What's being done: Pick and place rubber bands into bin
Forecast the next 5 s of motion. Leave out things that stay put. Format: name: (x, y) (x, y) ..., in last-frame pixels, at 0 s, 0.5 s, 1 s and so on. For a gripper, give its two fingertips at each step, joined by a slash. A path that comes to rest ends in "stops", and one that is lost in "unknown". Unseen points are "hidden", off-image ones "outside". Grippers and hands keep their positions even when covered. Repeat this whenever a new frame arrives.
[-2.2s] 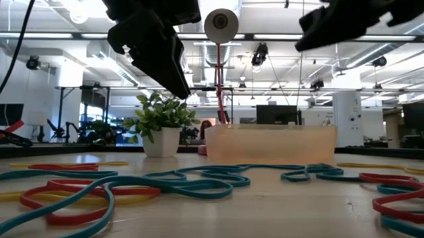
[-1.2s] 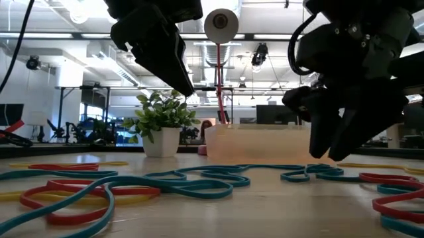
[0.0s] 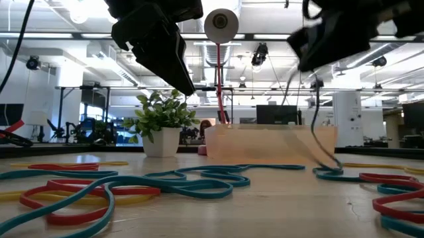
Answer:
teal rubber band: (309, 120) (284, 67) (282, 109) (282, 132) hidden hidden hidden hidden hidden hidden hidden
red rubber band: (64, 167) (64, 167) (64, 167) (64, 167) (64, 167) (64, 167) (64, 167) (63, 167) (63, 167) (93, 164) (157, 116)
robot's left gripper: (193, 91)/(191, 92) (193, 91)/(191, 92) (194, 90)/(193, 91) (191, 93)/(188, 93) (126, 136)/(114, 135) (87, 156)/(75, 158) (91, 166)/(78, 168) (83, 176)/(70, 178) (74, 182)/(73, 182) (119, 163)/(119, 163) (167, 129)/(167, 129)
robot's right gripper: (302, 69)/(302, 69) (286, 32)/(286, 32) (282, 74)/(282, 74) (275, 108)/(276, 106) (281, 96)/(276, 98) (284, 93)/(279, 95) stops

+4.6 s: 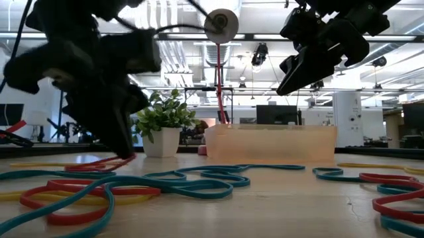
red rubber band: (101, 163) (171, 105) (241, 46) (236, 62) (231, 78) (230, 94) (238, 107) (248, 106) (250, 106) hidden hidden
robot's left gripper: (130, 157)/(130, 157) (182, 114)/(182, 114) (241, 18)/(241, 18) (239, 26)/(239, 26) (234, 53)/(234, 53) (233, 68)/(233, 68) (242, 81)/(242, 81) (250, 84)/(250, 84) (253, 78)/(253, 78) stops
robot's right gripper: (282, 93)/(279, 94) (282, 93)/(279, 94) (284, 94)/(281, 95) (317, 99)/(313, 102) (353, 103)/(347, 105) (346, 103)/(341, 105) (339, 99)/(334, 101) (339, 99)/(334, 101) (341, 103)/(336, 105) stops

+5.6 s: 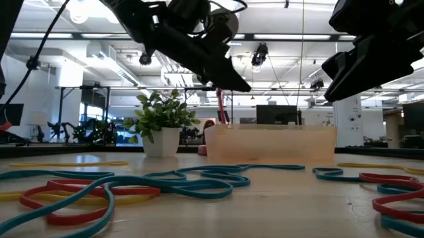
yellow rubber band: (69, 164) (69, 164) (69, 164) (76, 163) (94, 159) (122, 143) (195, 73) (231, 34) (238, 71) (260, 104) hidden
robot's left gripper: (247, 90)/(249, 89) (157, 112)/(154, 110) (77, 162)/(72, 163) (74, 174)/(69, 175) (79, 177)/(79, 177) (147, 135)/(147, 135) (208, 56)/(208, 56) (232, 17)/(232, 17) (240, 62)/(240, 62) (259, 92)/(259, 92) (257, 95)/(261, 96)
robot's right gripper: (332, 99)/(327, 100) (329, 99)/(325, 100) (324, 96)/(320, 96) (322, 92)/(318, 93) (322, 92)/(319, 93) (322, 92)/(318, 93) (322, 92)/(319, 94) (322, 92)/(318, 93) (322, 92)/(318, 93) (323, 94)/(319, 95) (337, 109)/(333, 109)

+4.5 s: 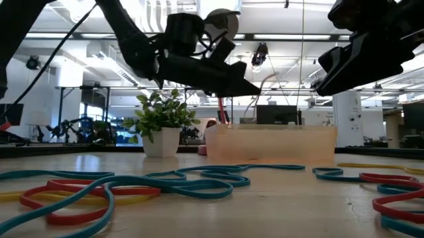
yellow rubber band: (384, 168) (384, 168) (384, 168) (384, 168) (384, 168) (384, 168) (385, 168) (382, 166) (361, 149) (325, 97) (325, 56)
robot's left gripper: (259, 92)/(259, 92) (257, 95)/(261, 96) (245, 92)/(248, 92) (221, 105)/(222, 105) (212, 115)/(212, 114) (212, 116)/(212, 116) (209, 119)/(209, 119) (205, 124)/(205, 124) (209, 121)/(210, 121) (213, 118)/(213, 117) (215, 116)/(216, 115)
robot's right gripper: (323, 94)/(319, 95) (337, 109)/(333, 109) (410, 151)/(406, 151) (394, 152)/(395, 155) (396, 180)/(402, 178) outside (380, 178)/(380, 175) (355, 174)/(355, 174) (327, 133)/(327, 133) (318, 52)/(318, 52) (309, 19)/(309, 19)

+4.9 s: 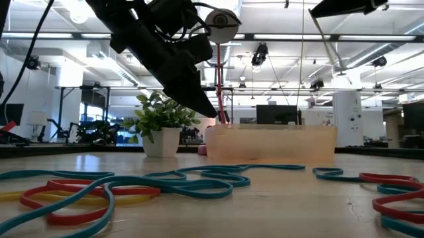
yellow rubber band: (329, 50) (306, 79) (292, 96) hidden hidden hidden hidden hidden hidden hidden hidden
black rubber band: hidden hidden hidden hidden hidden hidden hidden hidden hidden (131, 127) (185, 121)
robot's left gripper: (215, 116)/(215, 115) (217, 113)/(218, 112) (218, 113)/(218, 112) (206, 122)/(207, 119) (123, 128)/(117, 122) (23, 117)/(7, 112) outside outside (23, 163)/(23, 163) (187, 75)/(187, 75) (223, 50)/(223, 50)
robot's right gripper: (311, 16)/(311, 16) (297, 39)/(297, 39) (285, 73)/(285, 73) (280, 88)/(281, 87) (275, 85)/(275, 86) (306, 65)/(293, 74) (343, 35)/(323, 48) (342, 31)/(324, 44) (344, 30)/(327, 43) (332, 25)/(317, 38) (326, 32)/(312, 42)

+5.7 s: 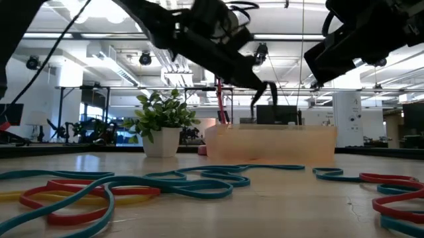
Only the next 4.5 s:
black rubber band: (264, 114) (266, 122) (270, 131) (278, 145) (282, 152) stops
robot's left gripper: (264, 89)/(264, 89) (265, 102)/(265, 102) (267, 101)/(268, 101) (260, 95)/(264, 96) (185, 106)/(183, 101) (94, 129)/(84, 123) (85, 136)/(73, 130) (82, 140)/(70, 135) (80, 145)/(68, 141) (77, 151)/(64, 148)
robot's right gripper: (331, 57)/(319, 64) (334, 66)/(324, 72) (334, 66)/(324, 72) (333, 66)/(324, 71) (333, 67)/(325, 72) (333, 67)/(324, 71) (378, 62)/(361, 71) (404, 138)/(380, 138) (367, 169)/(351, 166) (370, 178)/(359, 176)

